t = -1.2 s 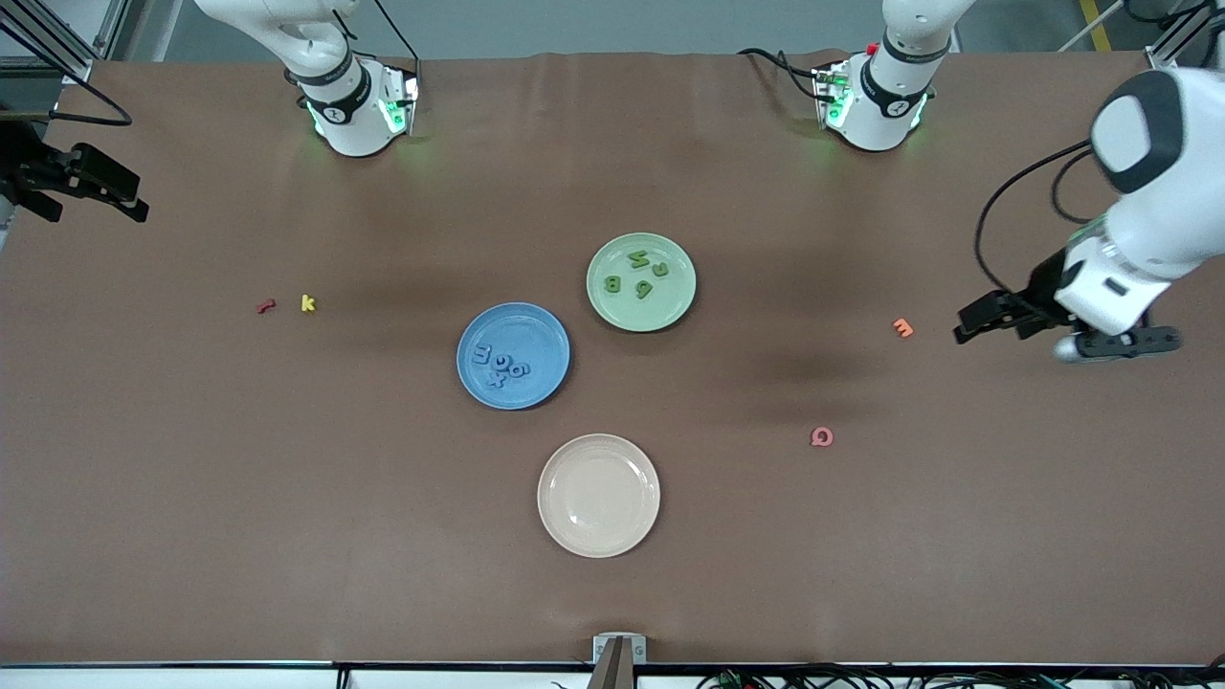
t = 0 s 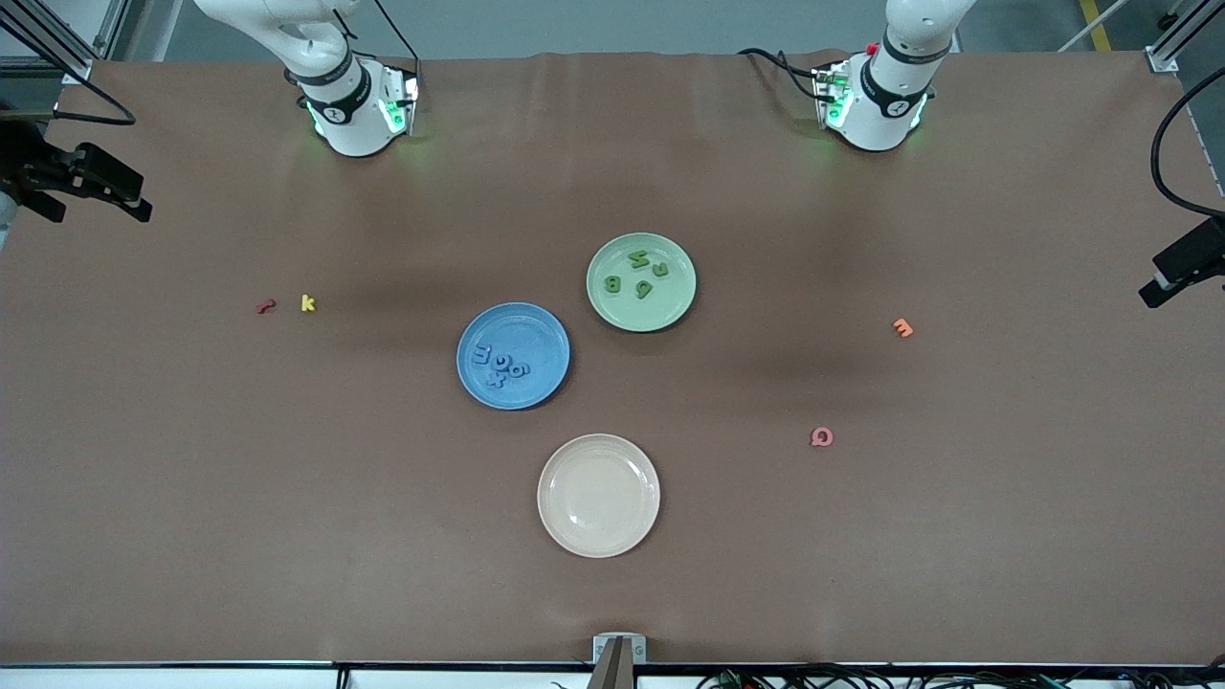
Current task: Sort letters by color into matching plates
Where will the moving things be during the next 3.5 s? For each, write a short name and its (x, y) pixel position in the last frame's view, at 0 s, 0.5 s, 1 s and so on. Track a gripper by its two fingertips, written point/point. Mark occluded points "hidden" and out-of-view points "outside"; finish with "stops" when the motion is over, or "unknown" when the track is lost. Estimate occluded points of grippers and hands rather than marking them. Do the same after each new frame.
robot's left gripper: (1148, 303)/outside (1129, 297)/(1213, 293) (1113, 295)/(1197, 292) (1113, 291)/(1196, 288) (1115, 290)/(1199, 286) (1119, 288)/(1203, 284) (1110, 283)/(1195, 281) (1097, 282)/(1183, 282)

